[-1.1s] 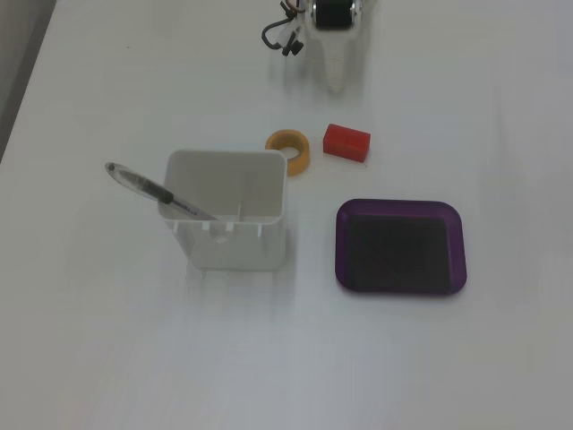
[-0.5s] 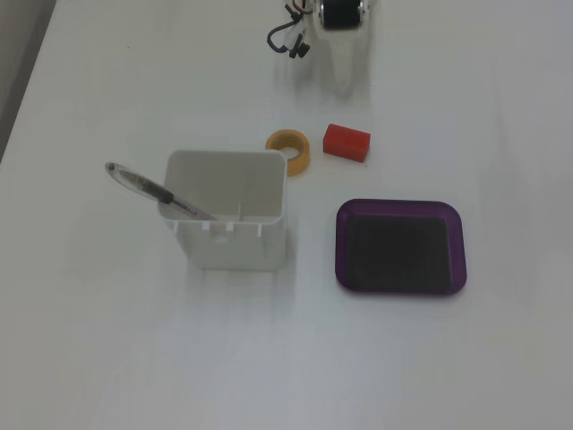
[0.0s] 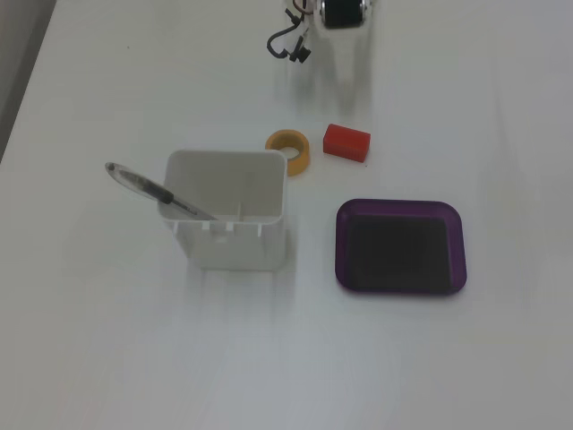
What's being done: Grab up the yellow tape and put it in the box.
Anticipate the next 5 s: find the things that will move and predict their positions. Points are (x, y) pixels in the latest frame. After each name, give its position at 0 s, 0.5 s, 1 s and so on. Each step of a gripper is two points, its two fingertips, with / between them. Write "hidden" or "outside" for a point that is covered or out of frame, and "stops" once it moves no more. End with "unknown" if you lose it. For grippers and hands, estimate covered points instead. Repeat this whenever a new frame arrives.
yellow tape roll: (287, 152) (287, 152) (287, 152) (288, 152) (290, 149) (299, 130) (395, 34) (438, 104) (399, 171) (381, 214) (384, 224)
gripper: (346, 87)/(346, 87) (305, 87)/(300, 89) (303, 93)/(297, 105) (301, 113)/(294, 130) (300, 128)/(294, 145) (301, 121)/(301, 122) (383, 52)/(384, 52) (433, 107)/(433, 107) (383, 194)/(383, 194) (384, 205)/(384, 205) (387, 209)/(387, 209)

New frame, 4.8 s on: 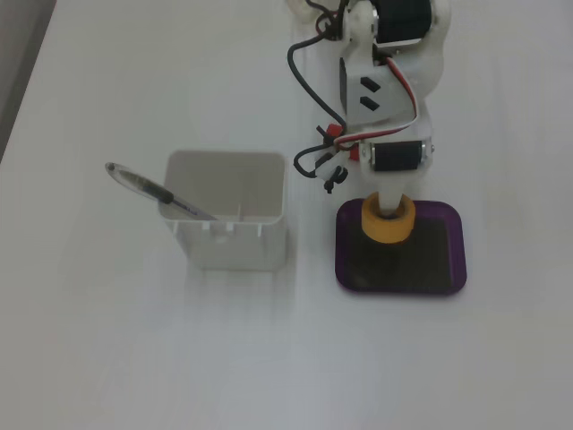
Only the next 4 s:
yellow tape roll: (388, 218) (379, 235) stops
gripper: (388, 206)/(388, 207) (387, 209)/(389, 219) (390, 163)/(394, 180) outside (342, 52)/(341, 53) (323, 87)/(320, 94) (323, 87)/(323, 88) stops

